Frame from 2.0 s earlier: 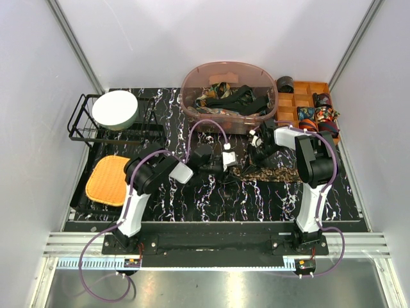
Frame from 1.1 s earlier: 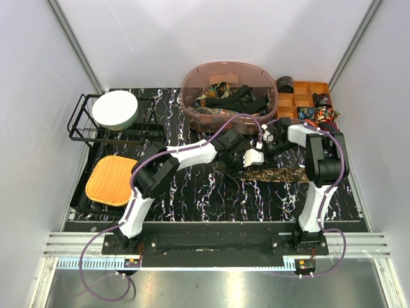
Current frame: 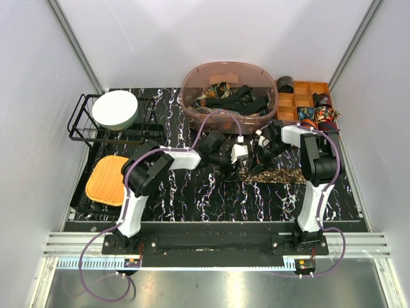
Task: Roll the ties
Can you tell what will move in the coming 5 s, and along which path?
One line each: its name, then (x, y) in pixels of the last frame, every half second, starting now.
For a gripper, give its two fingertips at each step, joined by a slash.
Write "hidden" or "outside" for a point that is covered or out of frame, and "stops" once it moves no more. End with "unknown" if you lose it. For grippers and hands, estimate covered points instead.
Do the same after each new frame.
right gripper: (247, 174)/(249, 176) (244, 173)/(247, 175) (248, 168)/(252, 171) (247, 170)/(251, 173) (246, 173)/(249, 175) (245, 175)/(248, 176) (245, 175)/(247, 176) (245, 173)/(249, 176) (254, 163)/(260, 169) (250, 166)/(255, 170) (245, 169)/(249, 173)

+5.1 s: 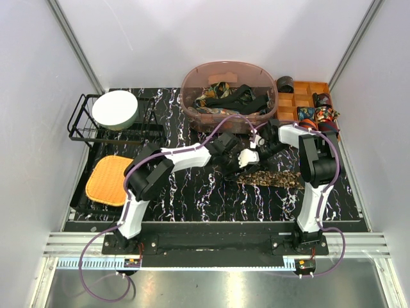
left gripper: (237, 180)/(240, 173) (238, 184)/(241, 168) (237, 182)/(240, 169) (235, 181)/(239, 170) (234, 180)/(238, 171) (234, 179)/(239, 171) (234, 178)/(239, 171) (232, 175)/(237, 167) stops
right gripper: (245, 170)/(249, 173) (243, 178)/(245, 179) (243, 177)/(246, 179) (245, 175)/(248, 177) (252, 171)/(256, 173) (252, 175)/(256, 177) (256, 180)/(261, 181) (258, 180)/(262, 181) (264, 179)/(268, 180) (270, 179)/(274, 180) (273, 180)/(276, 181)

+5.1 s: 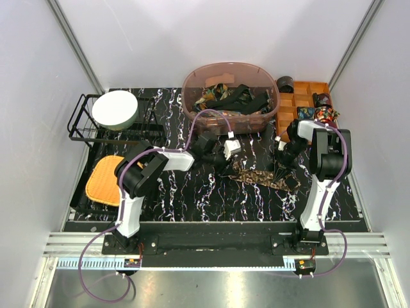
right gripper: (273, 181)/(276, 182) (273, 181)/(276, 182) (272, 177)/(277, 179) (272, 168)/(280, 171) (275, 169)/(280, 171) (279, 172)/(282, 173) (276, 173)/(279, 174) (265, 170)/(270, 173) (254, 167)/(261, 172) (248, 166)/(255, 171) (246, 167)/(252, 171)

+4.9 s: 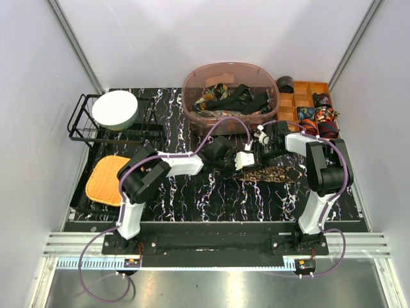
right gripper: (247, 167)/(253, 171) (244, 168)/(248, 171) (241, 171)/(244, 172) (240, 171)/(243, 173) (240, 171)/(242, 173) (241, 170)/(245, 173) (249, 166)/(256, 171) (249, 166)/(255, 171) (250, 166)/(256, 171) stops

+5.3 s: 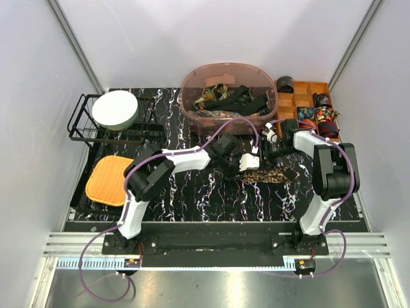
brown patterned tie: (266, 175) (262, 176) (256, 178) (253, 178) (254, 179) (254, 180) (254, 180) (253, 180) (251, 179) stops
left gripper: (238, 178)/(241, 172) (229, 180)/(232, 170) (218, 181)/(221, 168) (221, 186)/(222, 170) (224, 188)/(225, 170) (228, 189)/(230, 171) (232, 188)/(235, 172) (225, 185)/(231, 175) (224, 184)/(230, 176) (224, 184)/(230, 176) (234, 185)/(237, 170)
right gripper: (253, 162)/(259, 170) (247, 169)/(251, 174) (239, 178)/(242, 179) (237, 178)/(240, 180) (237, 180)/(240, 181) (238, 181)/(240, 182) (238, 181)/(240, 182) (239, 176)/(245, 180) (236, 173)/(243, 178) (236, 172)/(242, 177) (241, 176)/(244, 178)

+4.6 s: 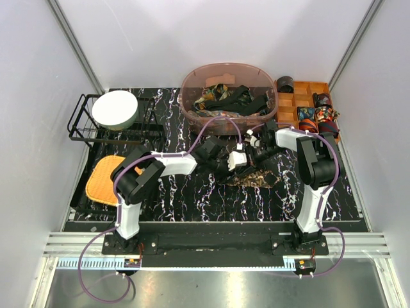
left gripper: (224, 184)/(230, 176) (238, 186)/(239, 168) (233, 180)/(238, 169) (232, 180)/(236, 172) (232, 181)/(236, 172) (236, 185)/(239, 171) (236, 184)/(240, 171) (231, 182)/(236, 173) stops
right gripper: (236, 173)/(242, 177) (243, 177)/(245, 178) (243, 176)/(247, 178) (242, 172)/(246, 175) (241, 172)/(246, 175) (243, 177)/(246, 179) (243, 180)/(246, 182) (244, 178)/(250, 182) (241, 170)/(247, 175) stops

